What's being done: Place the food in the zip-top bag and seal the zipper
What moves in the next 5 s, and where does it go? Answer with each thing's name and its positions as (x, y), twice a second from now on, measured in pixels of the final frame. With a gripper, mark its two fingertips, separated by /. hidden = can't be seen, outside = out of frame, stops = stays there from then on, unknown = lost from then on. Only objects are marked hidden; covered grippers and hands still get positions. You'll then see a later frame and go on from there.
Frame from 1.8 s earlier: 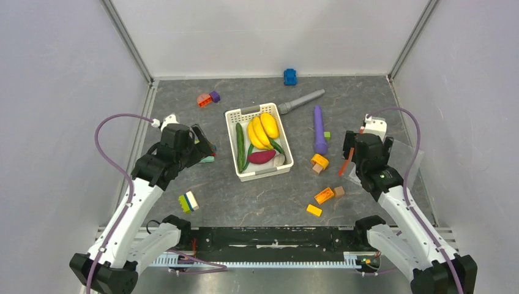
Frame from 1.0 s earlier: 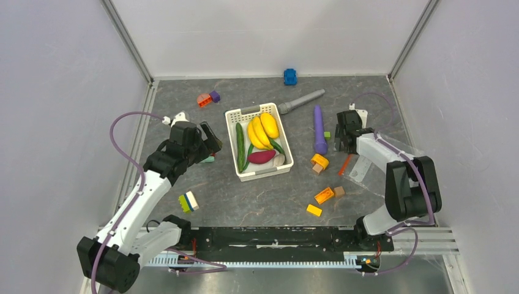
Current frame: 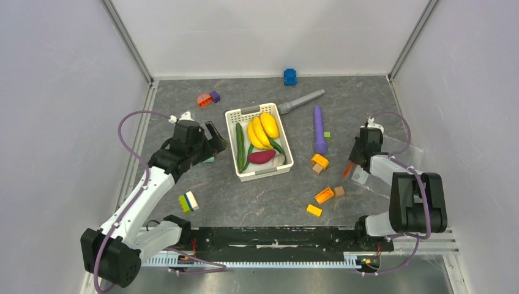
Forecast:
clear zip-top bag with orange zipper: (385, 164) (351, 145) (324, 142) (314, 144) (314, 145) (314, 148) (314, 151) (313, 153) (322, 148) (329, 152) (331, 152)
robot's left gripper: (207, 153)/(226, 143) (225, 148)/(242, 141) (264, 150)/(280, 149) (284, 144)/(299, 141) (288, 142)/(300, 139) (296, 140)/(296, 140) (297, 146)/(297, 146) (288, 146)/(288, 146) (292, 135)/(292, 135) (286, 149)/(305, 151) (254, 135)/(275, 132)
robot's right gripper: (356, 157)/(356, 157) (343, 141)/(343, 141) (310, 151)/(310, 151) (302, 150)/(302, 150) (300, 151)/(300, 151) (299, 152)/(301, 151) (300, 145)/(310, 139) (322, 143)/(322, 143) (341, 120)/(341, 120) (327, 142)/(327, 142) (322, 137)/(322, 137)

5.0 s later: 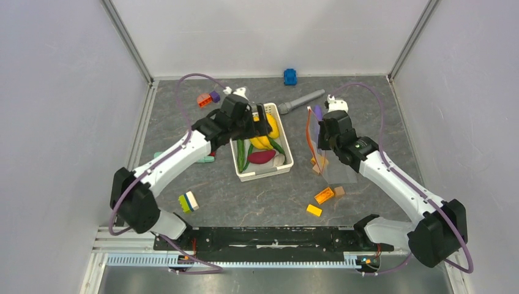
clear zip-top bag with orange zipper: (331, 152) (332, 153) (333, 154) (332, 153) (329, 151) (325, 152) (319, 155) (314, 155) (312, 156) (314, 160) (319, 164)
yellow banana bunch: (259, 134) (259, 134) (258, 135) (259, 133) (278, 121) (297, 115) (296, 124) (294, 130) (292, 135) (293, 143) (298, 151)
robot's left gripper: (249, 133)/(271, 129) (243, 131)/(262, 123) (248, 136)/(264, 130) (249, 133)/(264, 127) (266, 118)/(281, 117) (289, 113)/(306, 115) (288, 116)/(305, 122) (286, 127)/(302, 135) (282, 136)/(297, 140) (281, 142)/(297, 142) (290, 148)/(305, 152)
robot's right gripper: (322, 137)/(322, 137) (319, 141)/(319, 141) (320, 144)/(320, 144) (321, 143)/(321, 143) (319, 140)/(319, 140) (314, 139)/(314, 139) (309, 142)/(309, 142) (302, 138)/(302, 138) (304, 131)/(304, 131) (307, 129)/(307, 129) (308, 128)/(308, 128)

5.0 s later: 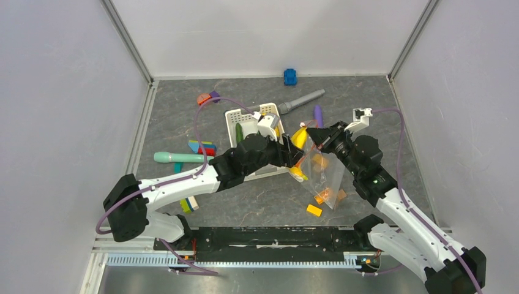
clear zip-top bag with orange zipper: (319, 164) (314, 137) (315, 145) (313, 146) (317, 143) (318, 146) (317, 146) (315, 147) stops
yellow banana bunch: (298, 152) (307, 149) (302, 145) (301, 147) (315, 147) (313, 155) (314, 162) (312, 165) stops
robot's left gripper: (290, 149)/(305, 153) (287, 147)/(306, 154) (265, 144)/(287, 147) (281, 153)/(289, 153) (296, 136)/(296, 136) (305, 132)/(305, 132) (284, 134)/(305, 140) (247, 124)/(269, 121) (253, 129)/(272, 122) (260, 127)/(274, 121) (263, 129)/(274, 124)
robot's right gripper: (308, 128)/(308, 128) (310, 130)/(310, 130) (309, 131)/(309, 131) (308, 133)/(308, 133) (338, 119)/(338, 119) (350, 138)/(350, 138) (334, 133)/(334, 133) (326, 133)/(326, 133) (323, 136)/(323, 136) (323, 137)/(323, 137) (320, 135)/(320, 135)

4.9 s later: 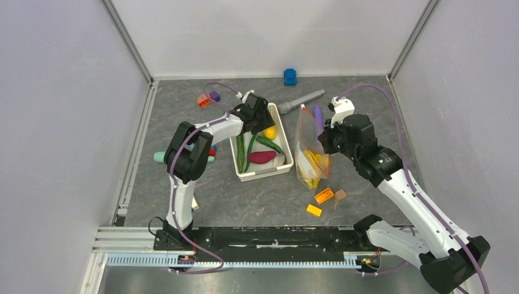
yellow mango: (268, 127) (263, 115) (283, 111) (299, 119) (306, 136) (308, 152) stops
robot's left gripper: (263, 129)/(274, 124) (259, 119)/(270, 114) (275, 106)/(286, 105) (297, 119)/(310, 122) (294, 123)/(314, 129) (287, 126)/(308, 132) (252, 126)/(276, 127) (242, 137)/(264, 135) (240, 133)/(258, 133) (236, 135)/(250, 135) (237, 135)/(250, 134)

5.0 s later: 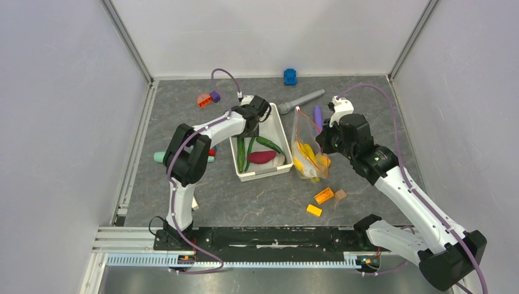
long green cucumber: (241, 147) (244, 147) (245, 145) (256, 124) (286, 111) (306, 119) (307, 132) (304, 146) stops
robot's left gripper: (237, 135)/(250, 135) (240, 136)/(249, 136) (242, 138)/(248, 137) (249, 108)/(256, 107) (293, 102)/(300, 104) (306, 101)/(314, 103) (307, 123)/(314, 126) (304, 129)/(315, 133) (287, 128)/(312, 134) (242, 120)/(265, 118) (256, 146)/(277, 140)

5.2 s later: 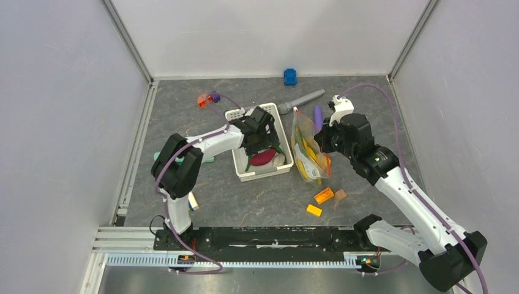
curved green chili pepper: (270, 145) (272, 145) (270, 149) (269, 145) (276, 135) (301, 125) (307, 131) (305, 133) (306, 135) (307, 138) (307, 149)
purple sweet potato: (263, 158) (263, 158) (255, 157) (252, 155) (251, 153) (251, 153) hidden hidden hidden hidden (251, 153)
whitish garlic bulb: (279, 160) (279, 160) (268, 161) (263, 162) (265, 163) (268, 163) hidden hidden hidden hidden hidden
robot's left gripper: (258, 152)/(277, 145) (261, 145)/(277, 137) (264, 143)/(272, 138) (263, 141)/(269, 139) (266, 116)/(272, 113) (302, 116)/(308, 114) (302, 118)/(307, 116) (296, 120)/(302, 116) (303, 110)/(308, 106) (300, 127)/(306, 124) (297, 134)/(318, 129)

